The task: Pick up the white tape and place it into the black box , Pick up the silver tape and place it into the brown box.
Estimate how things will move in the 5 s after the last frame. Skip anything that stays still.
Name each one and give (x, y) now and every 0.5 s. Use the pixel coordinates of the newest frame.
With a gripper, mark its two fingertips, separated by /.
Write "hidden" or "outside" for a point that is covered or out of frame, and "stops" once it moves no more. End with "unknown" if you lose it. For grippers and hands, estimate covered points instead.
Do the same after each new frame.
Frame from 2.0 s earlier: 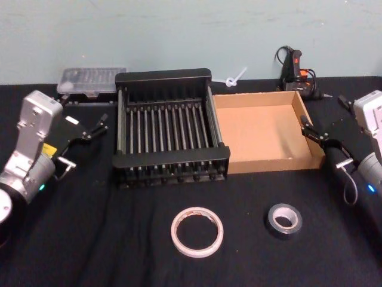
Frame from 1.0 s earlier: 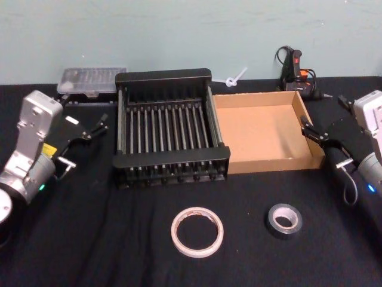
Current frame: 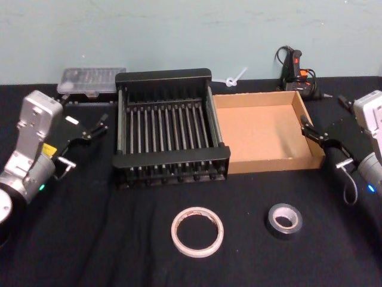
robot's right gripper: (303, 116)/(338, 98) (302, 116)/(336, 99) (297, 123)/(332, 105) (288, 143)/(322, 125) (284, 172)/(315, 154) (280, 193)/(310, 175) (281, 207)/(310, 188) (283, 214)/(312, 195) (280, 214)/(308, 196) (280, 214)/(308, 196) (285, 210)/(302, 199)

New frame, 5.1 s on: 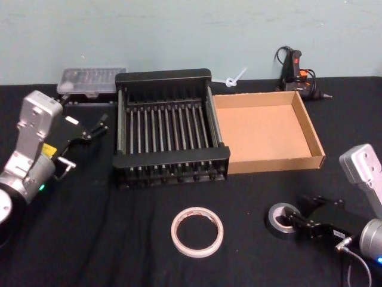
silver tape roll: (284, 221) (288, 219) (286, 210) (287, 173) (281, 139) (269, 120) (262, 118) (261, 124) (261, 129) stops
robot's right gripper: (286, 209)/(302, 199) (293, 206)/(298, 203) (293, 198)/(297, 195) (294, 161)/(299, 158) (289, 125)/(293, 122) (276, 106)/(281, 104) (270, 110)/(275, 108) (269, 111)/(273, 109) (262, 112)/(279, 106) (256, 114)/(285, 105) (258, 113)/(287, 103)

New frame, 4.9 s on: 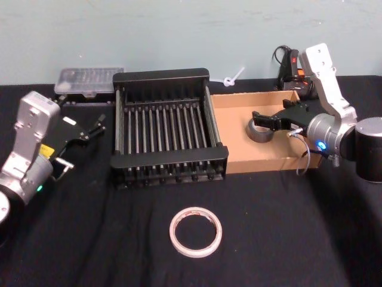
robot's right gripper: (257, 114)/(286, 104) (263, 120)/(292, 107) (266, 148)/(294, 129) (241, 193)/(265, 169) (213, 215)/(233, 189) (199, 220)/(217, 191) (192, 230)/(210, 200) (192, 232)/(210, 202) (194, 224)/(213, 196) stops

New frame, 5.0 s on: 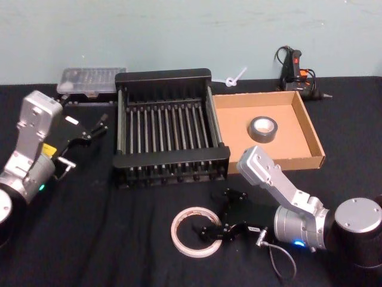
white tape roll: (196, 232) (197, 232) (198, 232) (201, 227) (205, 203) (204, 163) (195, 130) (185, 114) (178, 112) (176, 114) (182, 130)
robot's right gripper: (195, 224)/(213, 197) (198, 218)/(209, 203) (205, 212)/(207, 209) (205, 210)/(207, 206) (212, 181)/(214, 178) (214, 140)/(217, 138) (205, 110)/(208, 108) (200, 92)/(203, 90) (192, 94)/(195, 92) (191, 97)/(194, 95) (185, 99)/(197, 91)

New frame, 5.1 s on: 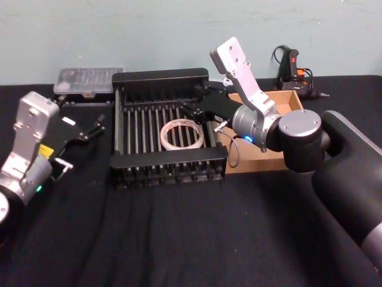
robot's right gripper: (183, 100)/(198, 90) (178, 104)/(205, 86) (178, 104)/(205, 86) (197, 100)/(225, 81) (237, 96)/(268, 79) (265, 106)/(298, 92) (269, 112)/(303, 99) stops

